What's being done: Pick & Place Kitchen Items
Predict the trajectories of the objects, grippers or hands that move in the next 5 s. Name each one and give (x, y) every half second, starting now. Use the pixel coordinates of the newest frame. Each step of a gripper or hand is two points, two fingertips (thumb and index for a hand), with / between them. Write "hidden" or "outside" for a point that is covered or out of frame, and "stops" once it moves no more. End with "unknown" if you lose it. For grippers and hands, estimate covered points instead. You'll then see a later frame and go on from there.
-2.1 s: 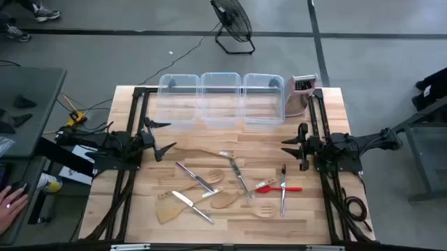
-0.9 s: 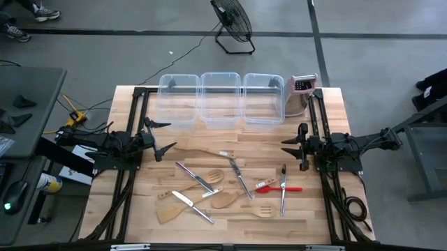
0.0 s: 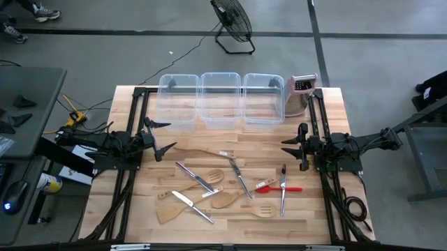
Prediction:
robot's right gripper: (281, 148)/(281, 143) (281, 148)/(281, 143) (281, 148)/(281, 143) (286, 149)/(285, 146) (287, 153)/(288, 153) (291, 158)/(293, 158) (294, 170)/(298, 170) (288, 178)/(298, 177) (283, 180)/(291, 180) (281, 180)/(289, 179) (276, 179)/(283, 179)

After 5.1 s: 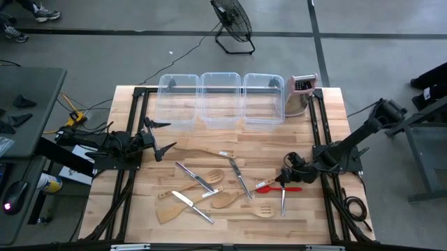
silver table knife: (283, 190) (284, 190) (283, 190) (284, 190) (285, 192) (283, 184) (275, 155) (266, 117) (262, 91) (264, 93) (263, 98)
hand on the right: outside outside outside outside outside outside outside outside outside (282, 248)/(296, 242) (269, 236)/(279, 225)
robot's right gripper: (275, 180)/(282, 179) (275, 179)/(280, 178) (278, 178)/(280, 178) (279, 179)/(279, 179) (279, 182)/(279, 182) (276, 177)/(276, 177) (269, 146)/(269, 146) (264, 102)/(265, 101) (261, 81)/(261, 81) (259, 85)/(259, 85) (259, 93)/(259, 93)

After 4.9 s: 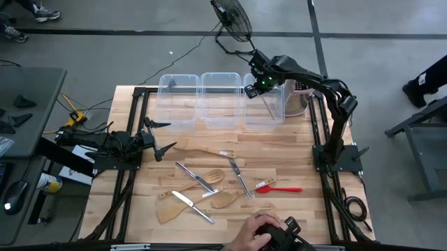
silver table knife: (263, 98) (261, 100) (259, 103) stops
hand on the right: (270, 236)/(280, 225) (267, 232)/(277, 222) (264, 227)/(273, 218) (261, 222)/(270, 215) (280, 247)/(293, 245) outside outside outside outside outside outside
robot's right gripper: (259, 92)/(259, 92) (261, 95)/(261, 95) (260, 99)/(260, 98) (258, 100)/(260, 99) (261, 93)/(264, 92) (265, 136)/(270, 132) (259, 171)/(264, 167) (243, 179)/(249, 177) (240, 178)/(246, 176) (241, 180)/(246, 177) (238, 182)/(244, 180)

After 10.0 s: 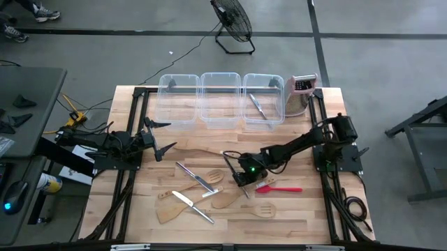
silver table knife: (236, 177) (240, 158) (250, 125) (265, 93) (264, 98) (261, 101) (257, 105) stops
robot's right gripper: (239, 186)/(239, 186) (237, 176)/(237, 176) (253, 138)/(253, 137) (266, 102)/(266, 102) (265, 107)/(266, 106) (264, 109)/(266, 109) (263, 109)/(265, 108) (265, 118)/(267, 116) (277, 148)/(279, 146) (278, 174)/(279, 172) (275, 176)/(275, 176)

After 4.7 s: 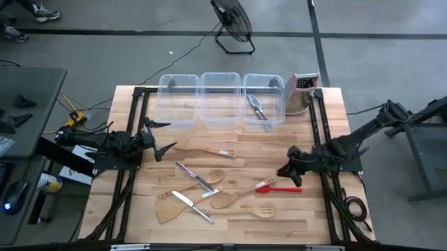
robot's right gripper: (277, 175)/(278, 172) (273, 171)/(273, 171) (272, 160)/(272, 160) (272, 156)/(272, 155) (271, 159)/(271, 159) (271, 163)/(271, 163) (271, 163)/(271, 163) (272, 159)/(272, 159) stops

